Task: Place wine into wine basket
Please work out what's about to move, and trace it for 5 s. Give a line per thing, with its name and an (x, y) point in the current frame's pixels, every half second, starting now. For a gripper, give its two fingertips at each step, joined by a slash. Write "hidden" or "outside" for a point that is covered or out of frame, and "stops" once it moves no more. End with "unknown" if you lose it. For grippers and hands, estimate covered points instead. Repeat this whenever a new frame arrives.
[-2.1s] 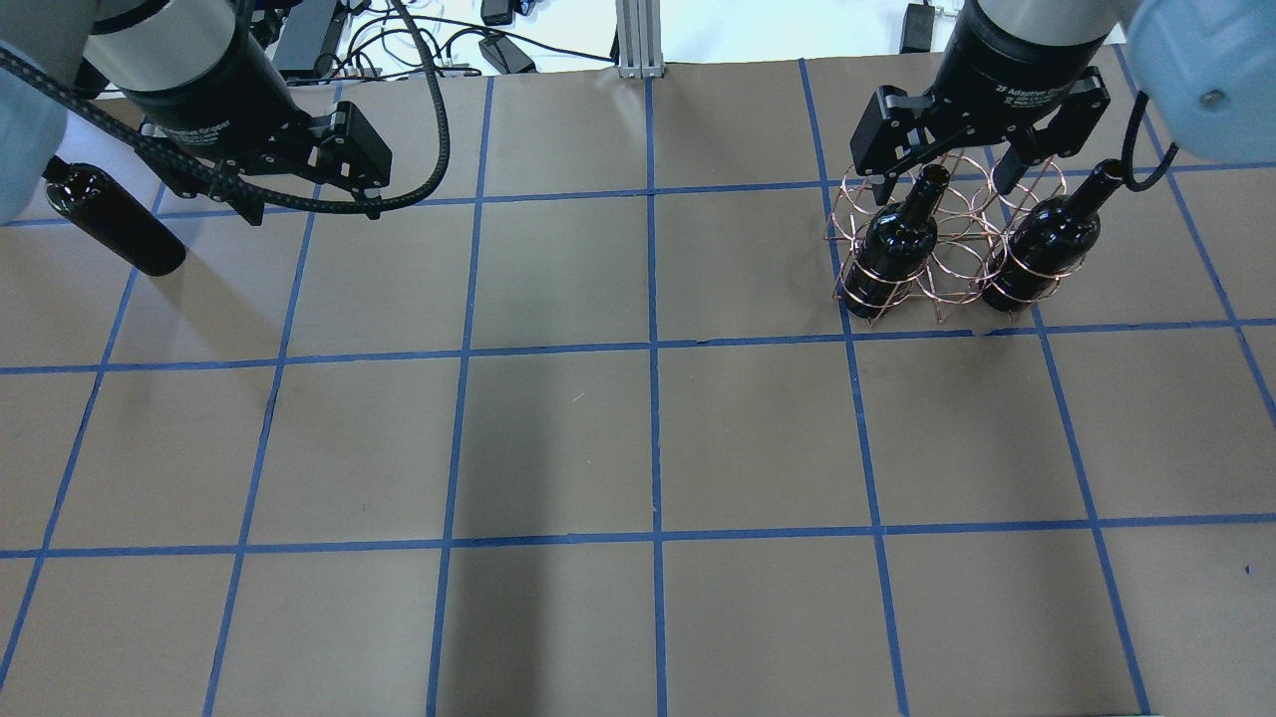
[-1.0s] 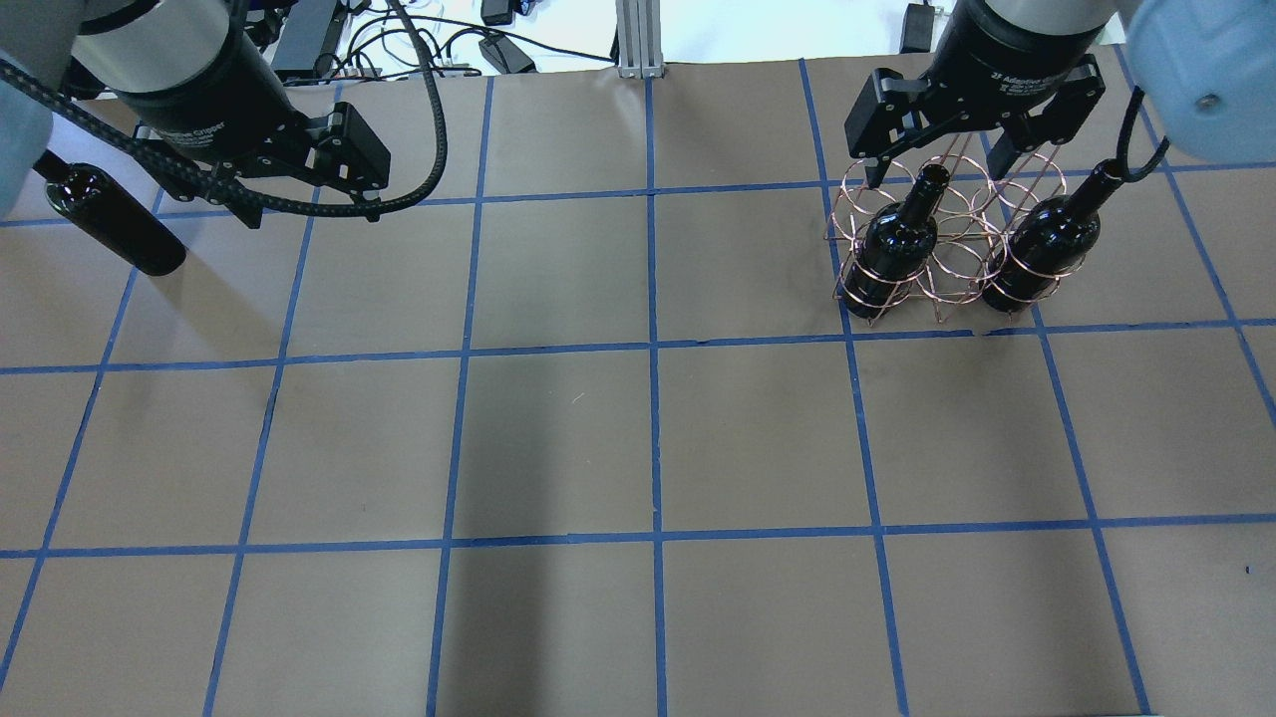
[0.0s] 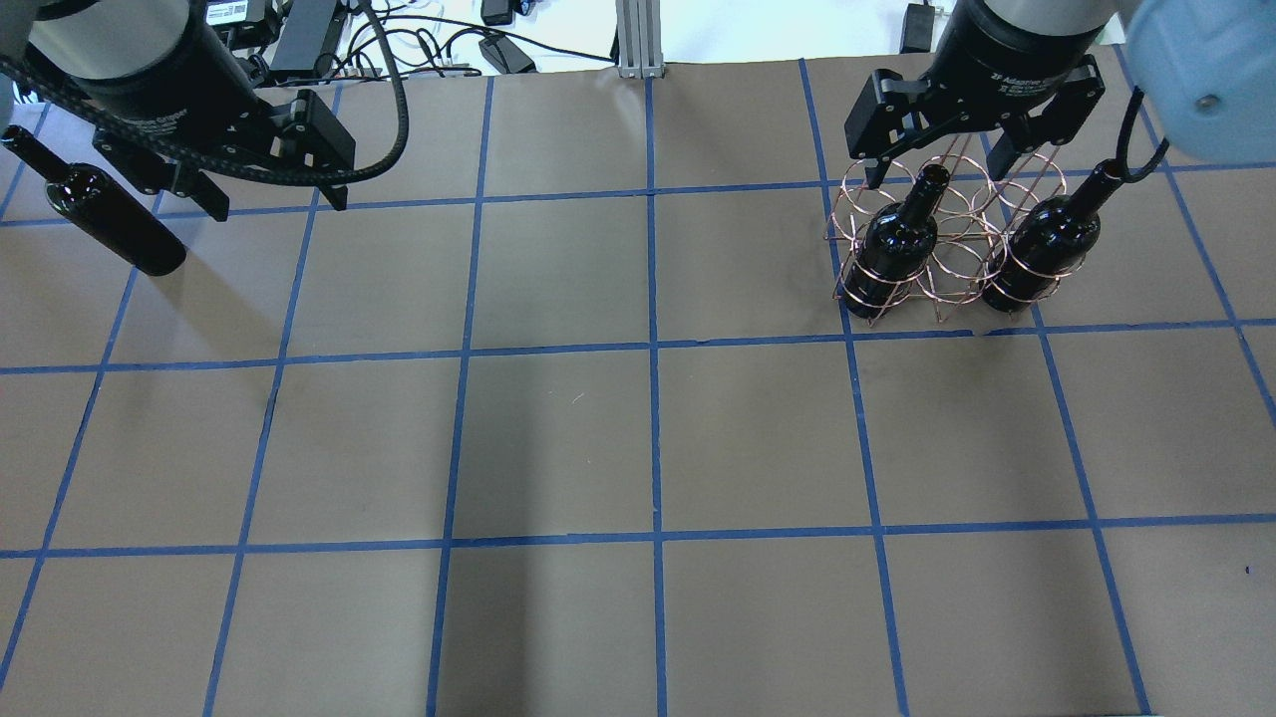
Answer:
robot's left gripper: (226, 213)/(335, 201) (59, 188)/(168, 166) outside/(29, 161) outside outside/(37, 159) outside/(70, 157) (18, 159)/(85, 156) (23, 157)/(85, 154) (40, 159)/(80, 157) (48, 157)/(71, 157) (44, 134)/(69, 133)

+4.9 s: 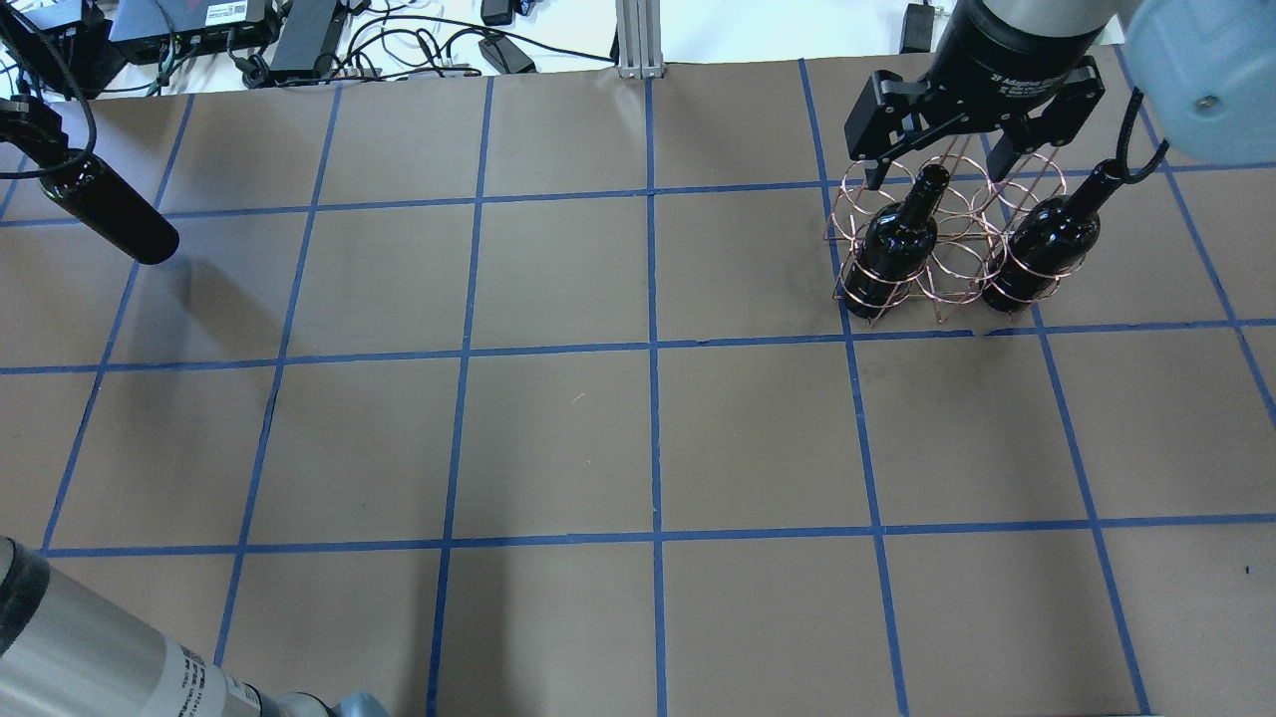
dark wine bottle: (102, 201) (171, 178) (289, 200) (407, 241) (489, 271) (525, 300) (530, 306) (536, 319) stops
robot's left gripper: (40, 142)/(65, 141) (103, 110)/(128, 106) (232, 119)/(258, 112) (384, 156)/(412, 151) (476, 222)/(505, 220) (497, 237)/(526, 236) (501, 245)/(529, 243) (506, 255)/(535, 253) (490, 259)/(549, 256) (457, 260)/(543, 256) (385, 198)/(481, 189)

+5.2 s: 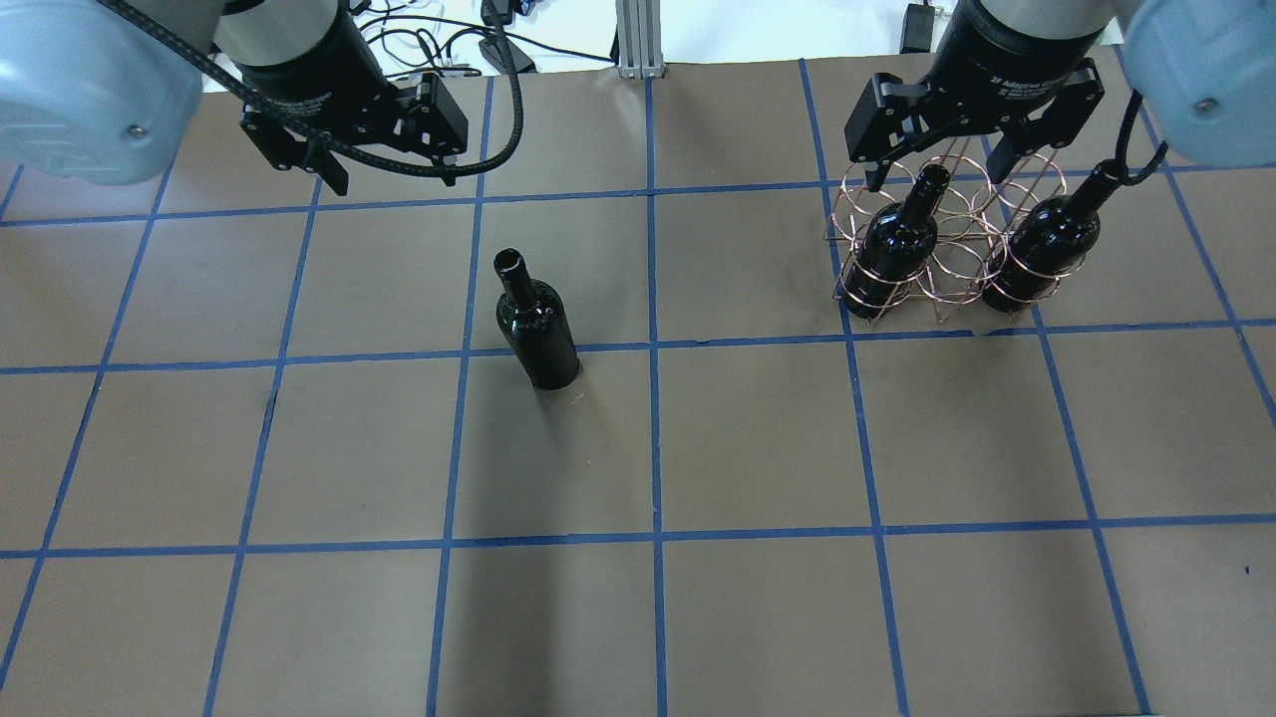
dark wine bottle: (536, 325) (538, 325) (538, 325) (538, 325) (538, 325) (538, 325) (538, 325) (539, 325) (574, 311) (609, 297) (644, 284)
robot's left gripper: (346, 187)/(445, 177) (262, 184)/(368, 173) (194, 187)/(301, 170) (122, 190)/(233, 179) (109, 195)/(221, 188) (104, 195)/(216, 188) (92, 197)/(206, 192) (100, 198)/(213, 193) (104, 198)/(216, 193) (112, 201)/(224, 195) (117, 201)/(229, 195)
robot's right gripper: (876, 181)/(989, 174) (829, 176)/(940, 172) (695, 192)/(800, 189) (581, 220)/(677, 228) (488, 249)/(579, 261) (474, 296)/(558, 302) (481, 295)/(563, 300) (495, 293)/(560, 297) (506, 286)/(536, 289) (508, 278)/(537, 280) (601, 236)/(634, 237)

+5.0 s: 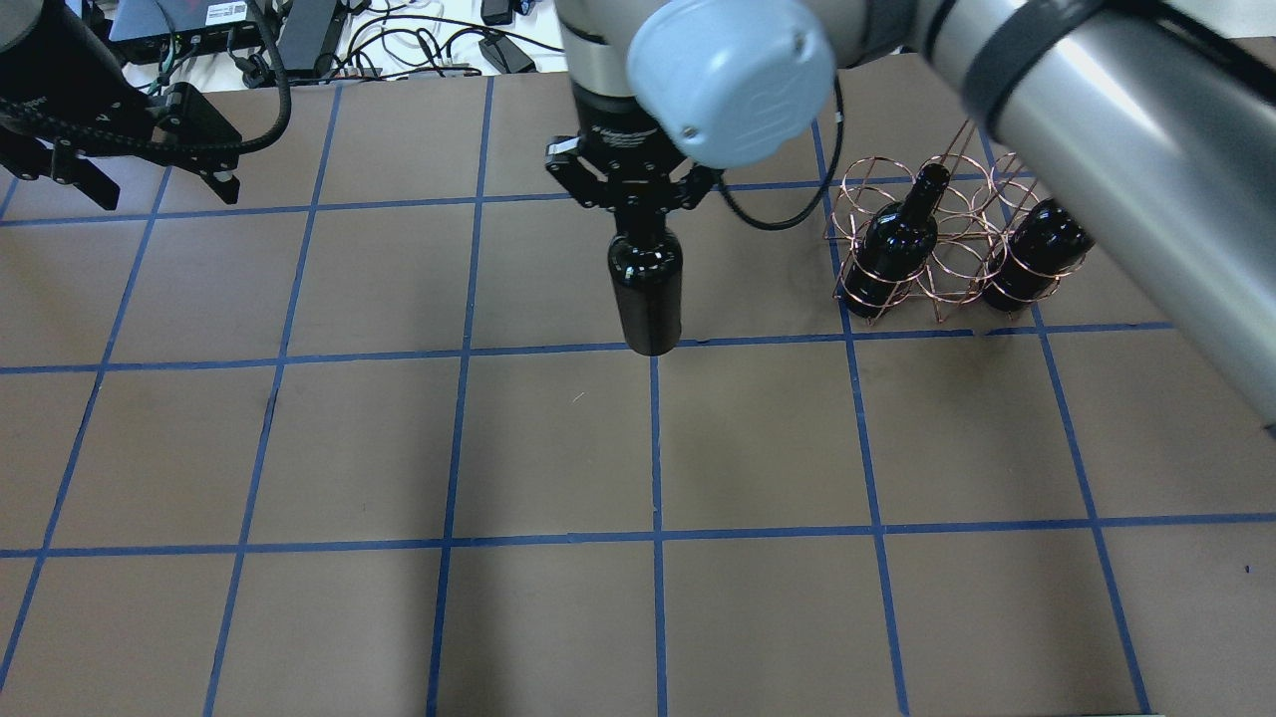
dark wine bottle: (646, 283) (768, 250) (890, 218) (1012, 186) (1003, 173) (999, 179) (998, 189) (987, 204) (975, 226) (969, 240) (969, 241)
robot's left gripper: (121, 201)/(233, 195) (242, 211)/(350, 196) (309, 244)/(416, 232) (297, 233)/(404, 226) (296, 237)/(403, 231) (299, 248)/(405, 242) (293, 249)/(399, 242) stops
robot's right gripper: (613, 233)/(646, 235) (805, 185)/(842, 181) (995, 144)/(1034, 140) (1054, 111)/(1094, 108) (1028, 98)/(1065, 95) (1031, 112)/(1066, 109) (1028, 119)/(1062, 117) (1013, 135)/(1046, 133) (1000, 159)/(1031, 157) (988, 184)/(1018, 183) (984, 180)/(1034, 177)

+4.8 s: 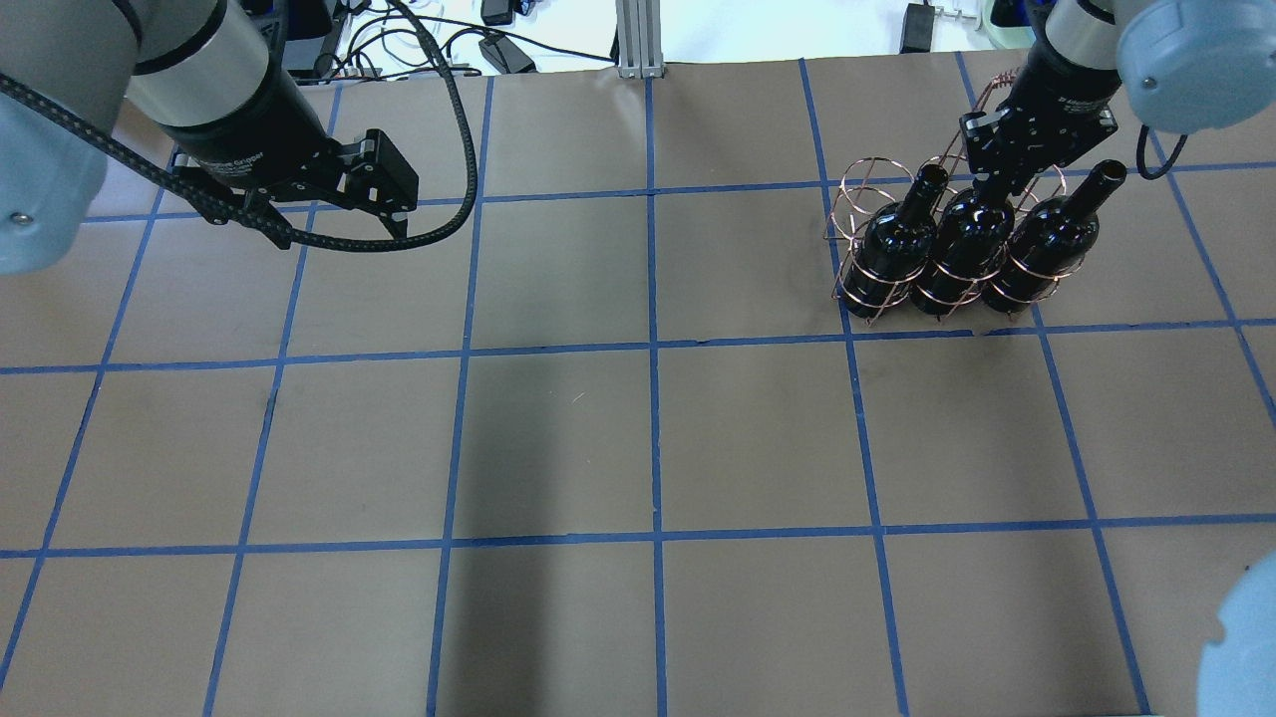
robot's right gripper: (988, 188)/(1018, 186) (985, 160)/(1071, 153) (1011, 159)/(1120, 151) (998, 173)/(1113, 164) (877, 170)/(993, 159) (846, 173)/(961, 161) (851, 205)/(967, 196) (855, 214)/(973, 209) stops

